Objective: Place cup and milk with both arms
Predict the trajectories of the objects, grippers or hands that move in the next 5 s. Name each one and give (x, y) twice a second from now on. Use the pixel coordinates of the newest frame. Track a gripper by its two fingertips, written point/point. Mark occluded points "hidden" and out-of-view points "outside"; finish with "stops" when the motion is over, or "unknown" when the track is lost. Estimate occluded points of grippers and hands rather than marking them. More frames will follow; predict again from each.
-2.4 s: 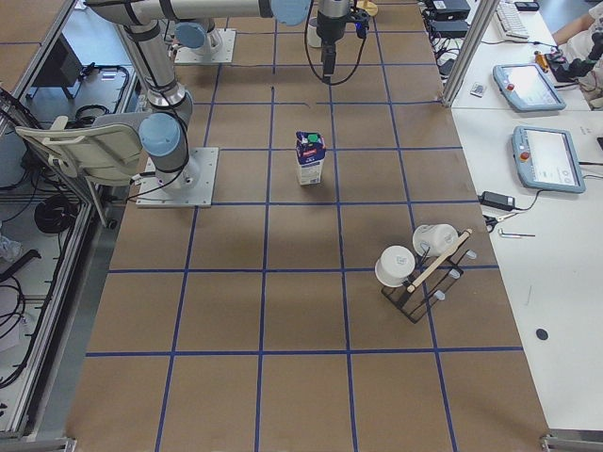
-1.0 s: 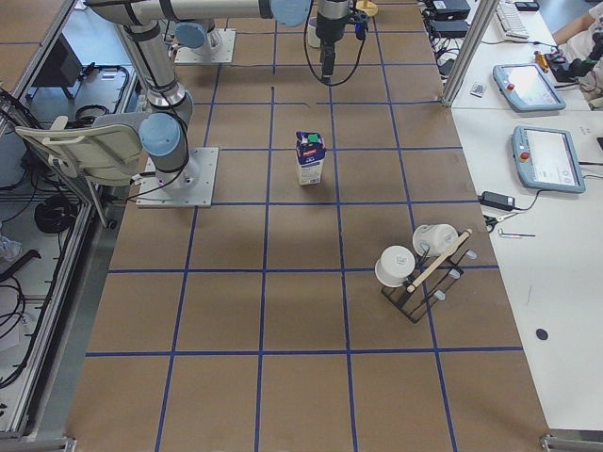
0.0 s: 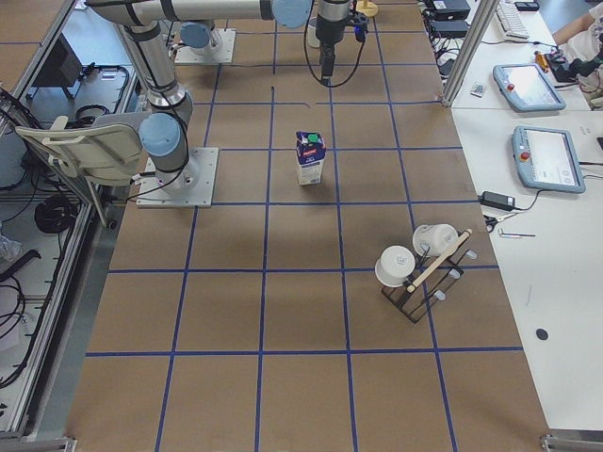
blue and white milk carton: (310, 158) (310, 158) (310, 158) (310, 158) (310, 158) (310, 158) (310, 158) (310, 158) (312, 157) (315, 155) (317, 145)
white cup: (316, 34) (316, 34) (316, 34) hidden hidden hidden hidden hidden hidden hidden (286, 93)
right gripper: (326, 81)/(325, 73) (329, 99)/(327, 90) (330, 117)/(327, 107) (326, 134)/(323, 125) (322, 144)/(318, 133) (318, 153)/(314, 141) (318, 153)/(314, 142) (319, 151)/(315, 141) (320, 148)/(317, 139) (321, 142)/(319, 135) (322, 130)/(320, 124)
left gripper: outside outside outside outside outside (327, 37)/(326, 32) (315, 51)/(314, 46) (302, 68)/(301, 63) (298, 74)/(297, 68) (302, 71)/(301, 65) (304, 70)/(303, 62)

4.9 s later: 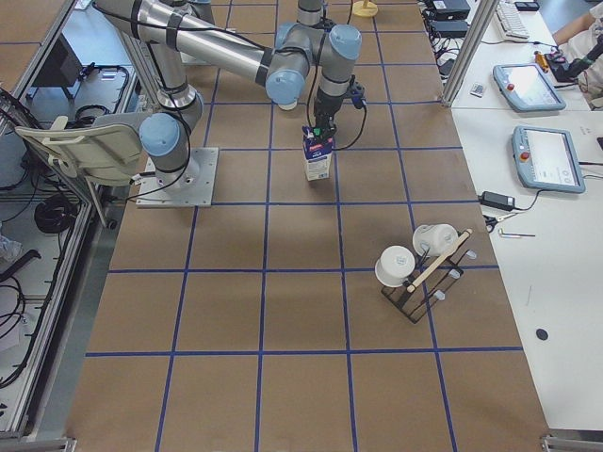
blue and white milk carton: (318, 153) (316, 125) (309, 116) (301, 109) (293, 102) stops
right gripper: (322, 138)/(320, 133) (320, 108)/(319, 102) (313, 98)/(312, 93) (305, 91)/(304, 86) (297, 85)/(296, 80) (297, 84)/(296, 79) (297, 84)/(297, 78) (299, 83)/(298, 77) (306, 81)/(305, 73) (314, 79)/(313, 70) (322, 76)/(321, 68)

